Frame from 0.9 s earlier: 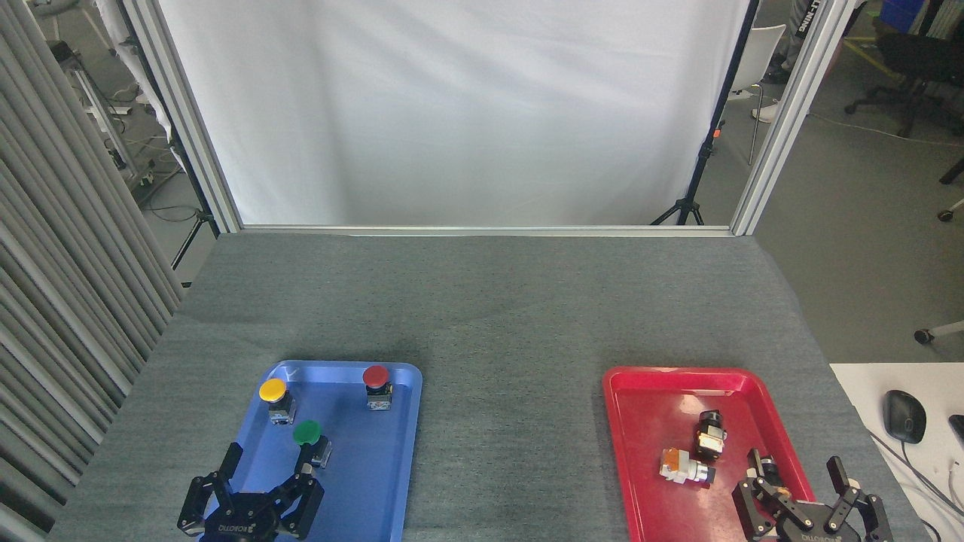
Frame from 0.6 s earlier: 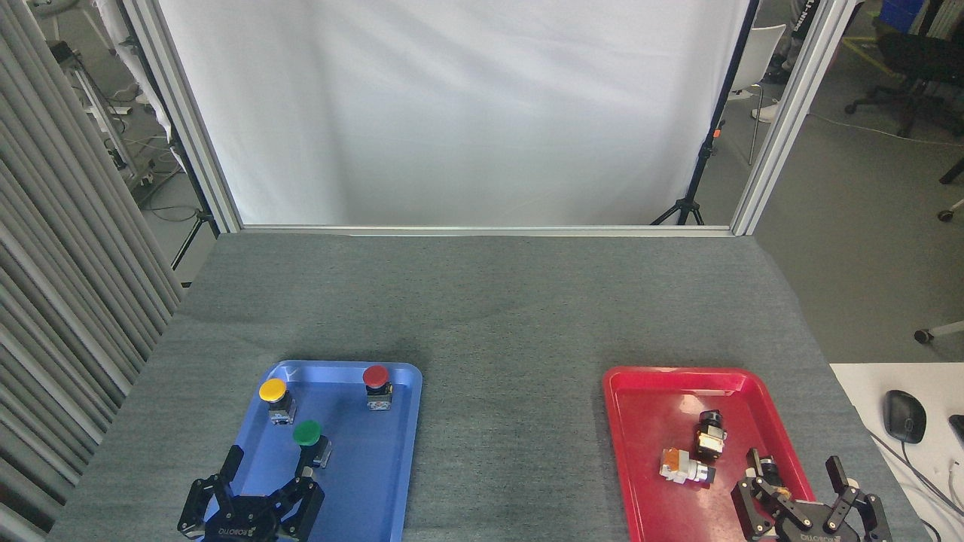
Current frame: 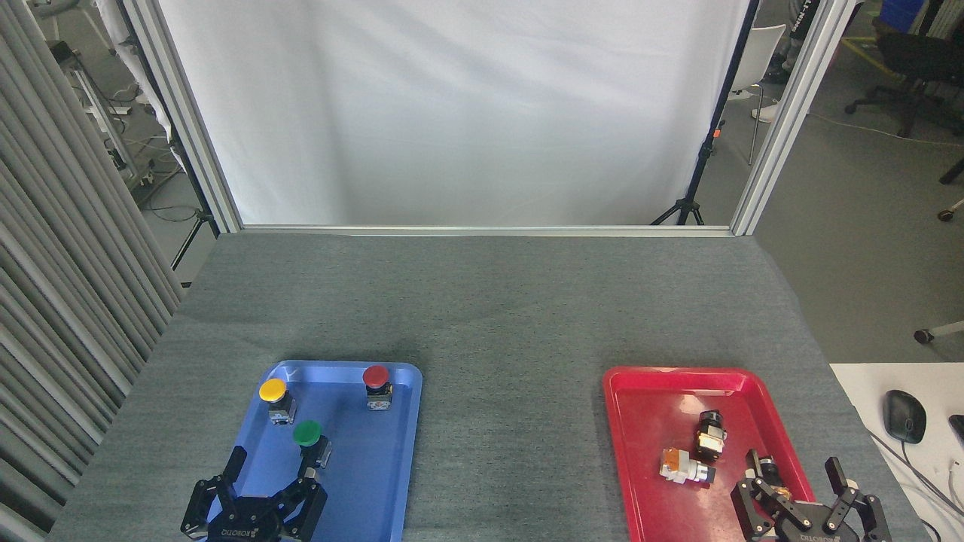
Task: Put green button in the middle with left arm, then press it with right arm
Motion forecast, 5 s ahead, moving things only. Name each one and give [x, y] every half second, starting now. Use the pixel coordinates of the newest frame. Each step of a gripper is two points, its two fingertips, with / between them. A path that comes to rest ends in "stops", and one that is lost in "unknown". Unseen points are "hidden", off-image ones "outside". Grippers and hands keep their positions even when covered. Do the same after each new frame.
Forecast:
green push button: [312, 444] [312, 444] [312, 444] [312, 444] [312, 444] [312, 444] [312, 444] [391, 416] [499, 425] [532, 444] [530, 449]
robot's left gripper: [242, 443]/[307, 442] [243, 443]/[307, 443] [242, 441]/[307, 440] [242, 443]/[306, 443] [261, 454]/[322, 454] [286, 447]/[342, 449] [298, 427]/[329, 427] [344, 404]/[344, 404] [527, 410]/[527, 410] [513, 414]/[560, 448] [493, 391]/[546, 423]

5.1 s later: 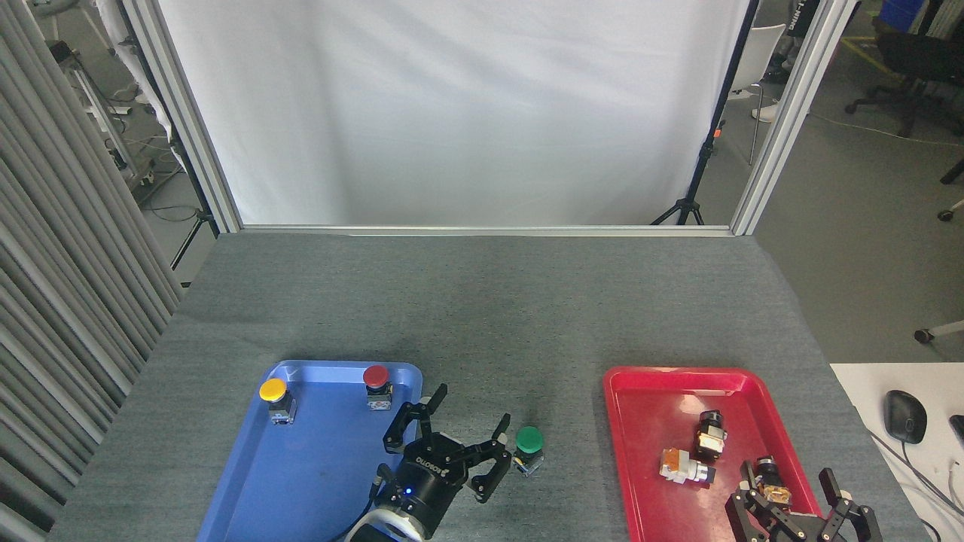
robot's left gripper: [432, 382]/[492, 406] [236, 429]/[306, 430] [215, 429]/[280, 428] [212, 431]/[276, 428] stops
robot's right gripper: [823, 468]/[748, 462] [805, 472]/[734, 467] [732, 447]/[669, 450] [625, 418]/[625, 418] [560, 405]/[560, 405] [535, 421]/[535, 421] [533, 438]/[533, 438] [535, 405]/[531, 406] [656, 410]/[589, 415] [728, 448]/[657, 448] [744, 455]/[671, 456]

